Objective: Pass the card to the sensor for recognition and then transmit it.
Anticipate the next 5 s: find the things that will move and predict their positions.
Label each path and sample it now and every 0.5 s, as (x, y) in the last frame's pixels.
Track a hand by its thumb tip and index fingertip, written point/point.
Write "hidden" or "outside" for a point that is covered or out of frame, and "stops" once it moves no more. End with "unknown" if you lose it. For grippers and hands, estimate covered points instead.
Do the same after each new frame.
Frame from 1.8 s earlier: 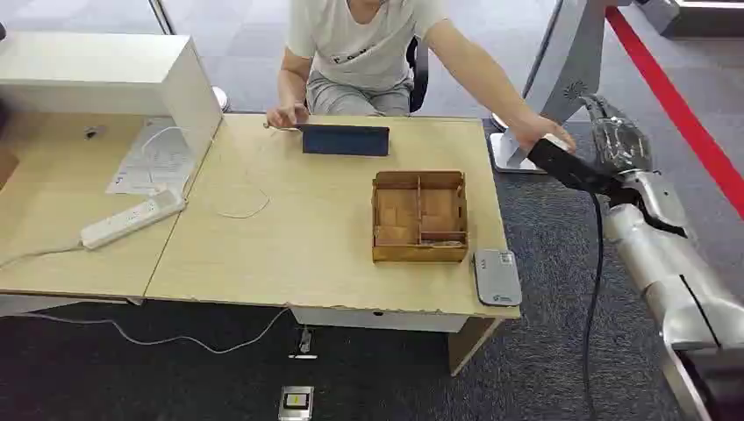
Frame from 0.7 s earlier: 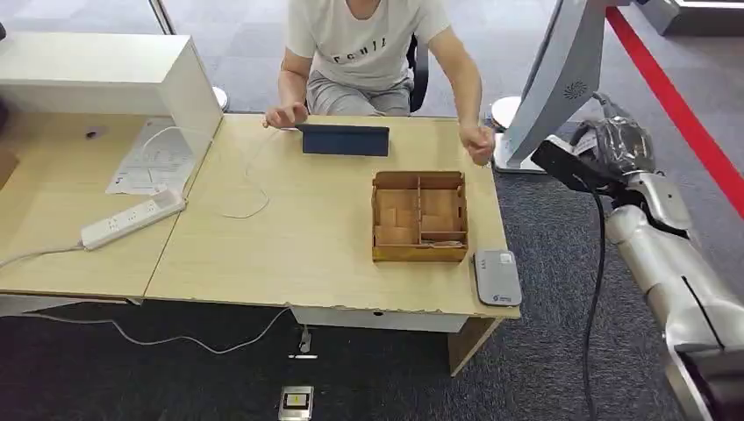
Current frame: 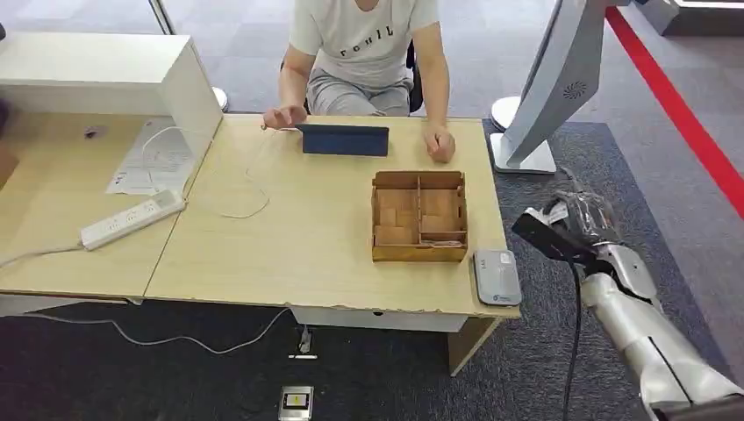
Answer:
white card: (558, 213) (549, 237) (542, 259) (538, 272) (539, 239) (534, 179) (509, 166) (484, 152) (457, 119) (429, 131) (423, 137)
robot hand: (550, 221)/(549, 208) (542, 244)/(543, 231) (535, 266)/(536, 251) (531, 279)/(530, 263) (531, 247)/(528, 233) (525, 188)/(522, 173) (504, 176)/(501, 157) (482, 164)/(481, 141) (483, 155)/(479, 117) (525, 184)/(516, 133) (551, 244)/(537, 185)
human hand on the right: (434, 148)/(441, 157) (434, 148)/(441, 157) (434, 148)/(441, 157) (434, 148)/(441, 157) (434, 148)/(441, 157) (435, 146)/(443, 156) (440, 140)/(448, 152) (445, 135)/(454, 147) (441, 117)/(450, 127) (420, 127)/(429, 132) (411, 133)/(420, 150)

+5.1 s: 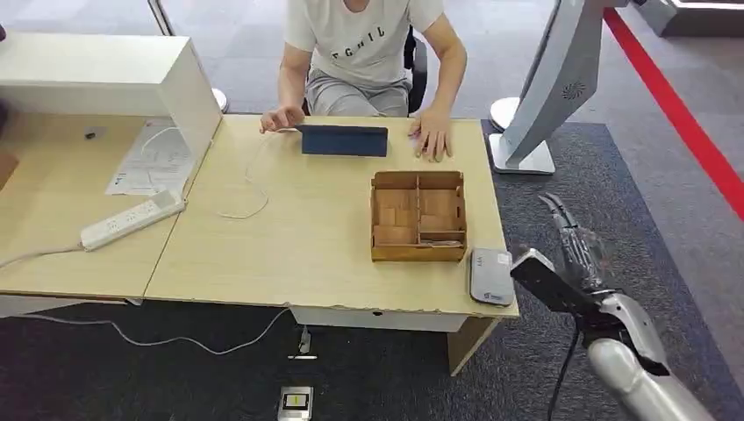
wooden organizer box: (420, 216) (420, 216) (420, 216) (420, 216) (420, 216) (420, 216) (420, 216) (420, 218) (421, 225) (422, 231) (422, 234)
robot hand: (556, 257)/(541, 197) (498, 264)/(490, 213) (475, 263)/(470, 218) (474, 258)/(471, 214) (461, 258)/(458, 216) (454, 258)/(450, 217) (455, 255)/(450, 215) (452, 255)/(447, 220) (446, 258)/(444, 233) (441, 261)/(442, 245) (440, 263)/(442, 249)
human hand on the right: (410, 134)/(418, 153) (424, 154)/(433, 166) (424, 153)/(432, 166) (415, 140)/(422, 157) stops

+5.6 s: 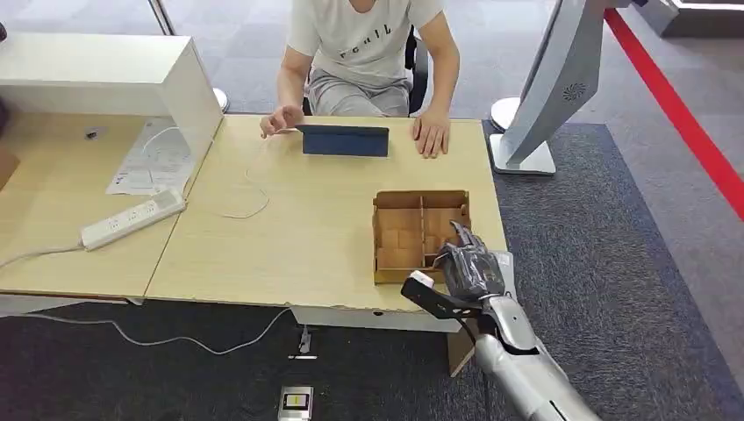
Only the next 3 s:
printed card: (443, 258) (441, 252) (437, 206) (438, 172) (440, 126) (442, 130) (434, 132)
robot hand: (438, 265)/(442, 252) (437, 259)/(439, 245) (443, 209)/(439, 195) (444, 173)/(440, 158) (446, 121)/(441, 105) (470, 127)/(468, 99) (525, 136)/(528, 89)
human hand on the right: (414, 137)/(420, 153) (414, 137)/(420, 153) (414, 137)/(420, 153) (412, 120)/(418, 133) (422, 106)/(429, 117) (437, 121)/(444, 135) (430, 124)/(436, 136)

